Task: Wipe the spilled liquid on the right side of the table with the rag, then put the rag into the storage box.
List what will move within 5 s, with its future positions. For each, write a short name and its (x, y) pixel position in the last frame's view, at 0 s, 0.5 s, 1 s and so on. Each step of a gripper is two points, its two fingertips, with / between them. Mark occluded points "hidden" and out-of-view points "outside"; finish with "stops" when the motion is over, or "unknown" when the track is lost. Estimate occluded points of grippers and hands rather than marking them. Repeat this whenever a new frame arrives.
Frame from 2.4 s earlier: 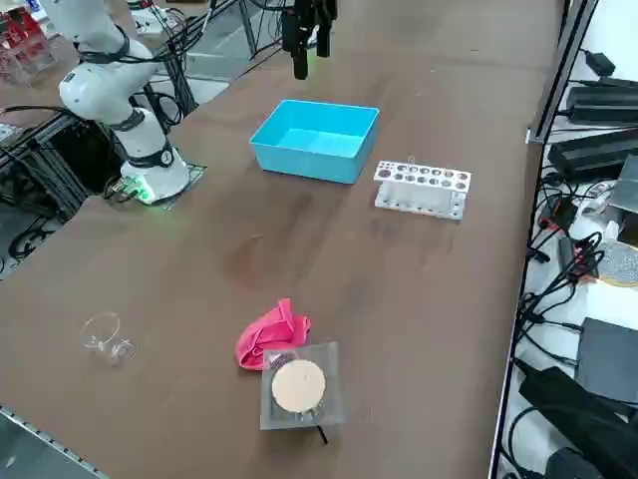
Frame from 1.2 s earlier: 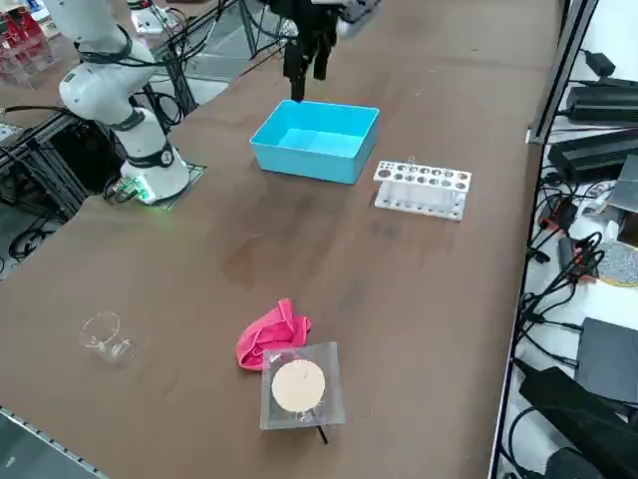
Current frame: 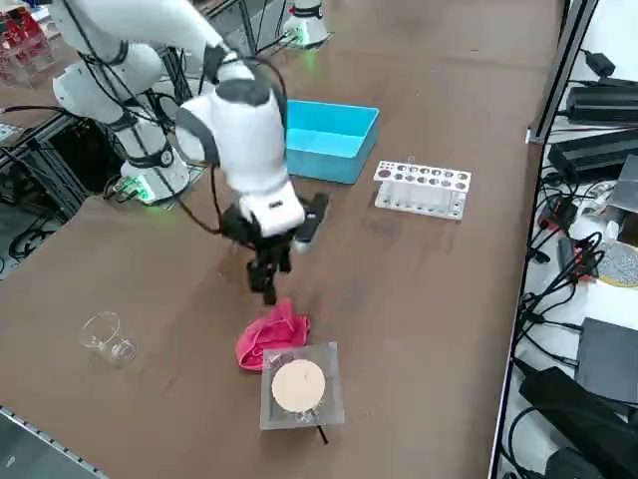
pink rag: (271, 337) (271, 337) (271, 337) (271, 337) (271, 338) (271, 338) (272, 339) (272, 339) (274, 339) (269, 320) (264, 303)
gripper: (270, 303)/(285, 271) (276, 311)/(277, 281) (281, 338)/(272, 312) (280, 338)/(270, 314) (279, 339)/(270, 319) (280, 342)/(272, 324) (277, 341)/(274, 332) (277, 338)/(276, 337) (272, 335)/(272, 334) (258, 293)/(258, 293) (253, 255)/(253, 254)

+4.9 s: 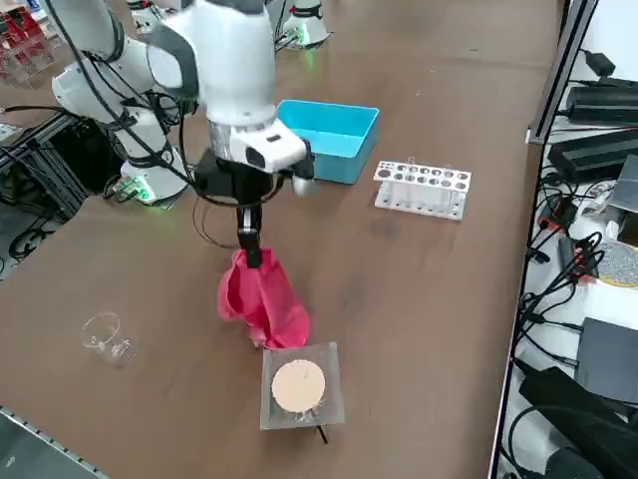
pink rag: (264, 302) (264, 303) (263, 305) (258, 301) (238, 281) (228, 261) (230, 239) (243, 231) (258, 232) (284, 241) (321, 255)
gripper: (253, 261)/(253, 260) (255, 259)/(255, 258) (252, 266)/(252, 265) (223, 245)/(224, 244) (209, 226)/(209, 225) (216, 205)/(216, 204) (232, 187)/(232, 187) (258, 182)/(258, 182) (295, 187)/(296, 186) (330, 215)/(331, 214) (366, 241)/(367, 240)

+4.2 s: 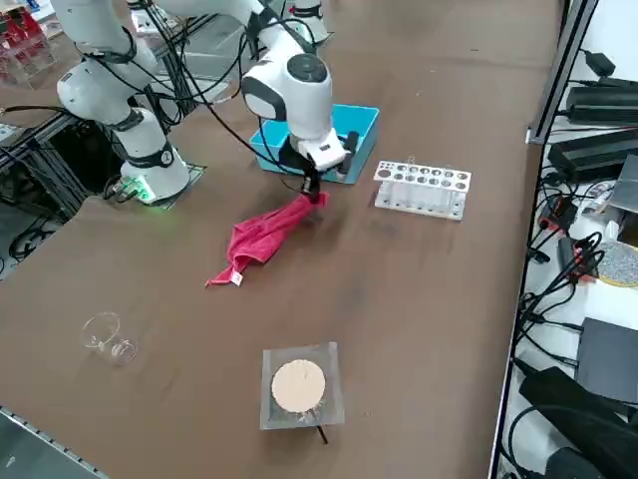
pink rag: (265, 235) (302, 248) (340, 262) (351, 269) (355, 274) (358, 279) (320, 268) (283, 256) (255, 252) (236, 256) (217, 259)
gripper: (314, 199)/(314, 198) (347, 227)/(347, 227) (390, 251)/(390, 250) (409, 249)/(410, 248) (360, 240)/(360, 239) (314, 248)/(314, 247) (268, 232)/(268, 232) (230, 234)/(231, 233) (195, 246)/(195, 245) (158, 272)/(159, 271) (172, 273)/(172, 271)

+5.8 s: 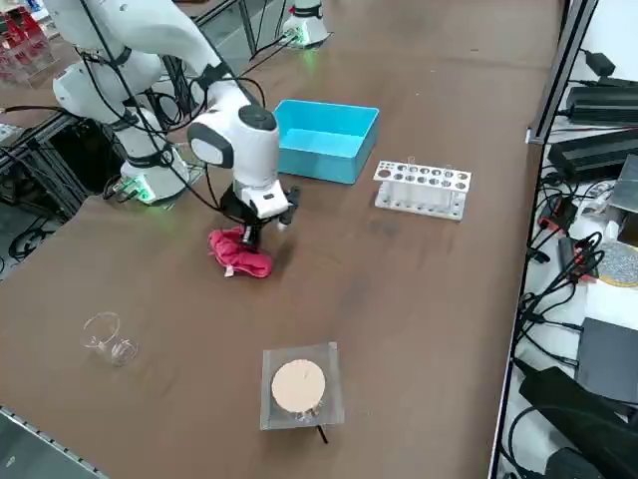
pink rag: (239, 252) (266, 251) (292, 250) (317, 246) (341, 240) (350, 226) (316, 189) (301, 145) (301, 113) (310, 95) (319, 78)
gripper: (254, 253)/(254, 252) (306, 258)/(306, 257) (361, 248)/(361, 247) (388, 240)/(389, 239) (395, 198)/(396, 197) (365, 158)/(366, 157) (300, 115)/(301, 114) (287, 63)/(288, 63) (318, 22)/(319, 21) outside (321, 10)/(321, 9)

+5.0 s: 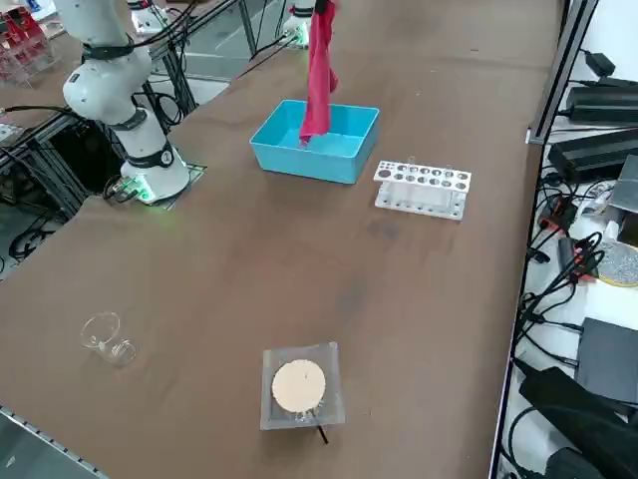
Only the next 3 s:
pink rag: (319, 78) (332, 104) (338, 126) (338, 143) stops
gripper: (321, 10)/(321, 9) (321, 45)/(321, 45) (325, 73)/(326, 71) (321, 71)/(329, 60) (322, 70)/(335, 53) (327, 81)/(344, 59) (315, 93)/(330, 71)

